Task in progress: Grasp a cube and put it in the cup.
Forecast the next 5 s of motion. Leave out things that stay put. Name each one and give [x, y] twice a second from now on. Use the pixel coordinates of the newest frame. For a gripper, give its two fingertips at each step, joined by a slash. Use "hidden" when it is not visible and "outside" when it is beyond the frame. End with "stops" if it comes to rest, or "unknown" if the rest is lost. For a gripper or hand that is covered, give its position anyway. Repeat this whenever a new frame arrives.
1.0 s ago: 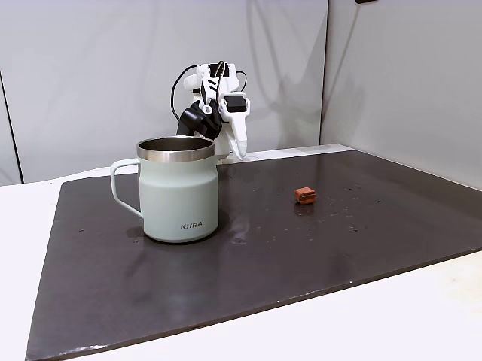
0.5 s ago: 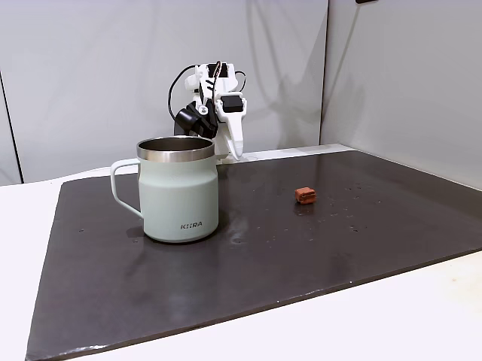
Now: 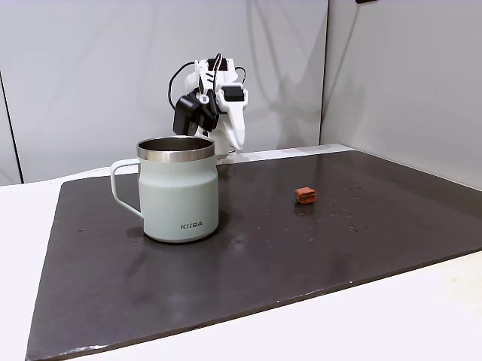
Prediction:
small red-orange cube: [305, 196] [305, 196] [305, 196] [305, 196] [305, 196] [305, 196] [305, 196] [305, 196] [305, 195] [303, 194] [307, 178]
white robot gripper: [241, 146]/[239, 150] [257, 92]/[255, 98] [278, 107]/[276, 110] [291, 125]/[289, 127] [303, 143]/[300, 145] [307, 163]/[299, 158] [308, 180]/[296, 171] [307, 199]/[293, 185] [310, 207]/[296, 193] [302, 203]/[296, 194] [305, 187]/[299, 180]

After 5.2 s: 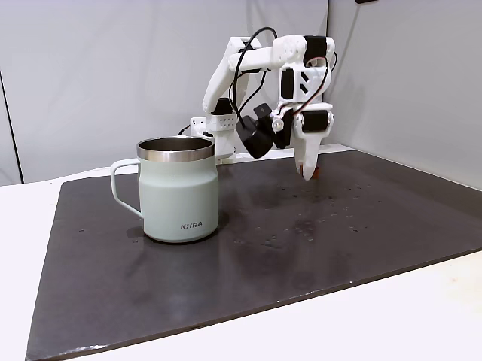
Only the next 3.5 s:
small red-orange cube: [309, 171] [314, 115] [291, 100] [226, 72] [198, 98] [182, 113] hidden hidden
white robot gripper: [307, 179]/[300, 172] [312, 121]/[305, 118] [288, 106]/[283, 104] [217, 75]/[221, 77] [187, 101]/[195, 101] [166, 114]/[177, 116] [156, 109]/[171, 117] [146, 103]/[165, 119]

